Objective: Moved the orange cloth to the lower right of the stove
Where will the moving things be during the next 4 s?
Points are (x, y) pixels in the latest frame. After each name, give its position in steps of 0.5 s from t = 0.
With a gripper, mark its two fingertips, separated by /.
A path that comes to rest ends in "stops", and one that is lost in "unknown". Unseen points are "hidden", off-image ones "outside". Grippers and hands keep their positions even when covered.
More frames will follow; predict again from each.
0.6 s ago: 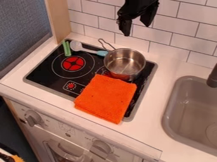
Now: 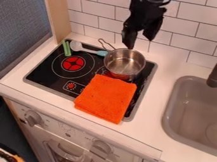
orange cloth: (106, 98) (106, 98) (106, 98) (98, 95) (86, 90) (74, 85) (61, 81) (46, 77) (43, 75)
black robot gripper: (131, 49)/(151, 41) (124, 74)/(144, 65) (117, 100)/(138, 90) (106, 107)/(126, 95) (92, 100)/(110, 89) (77, 94)/(94, 82) (62, 88)/(78, 75) (46, 80)/(61, 68) (45, 77)/(60, 64)

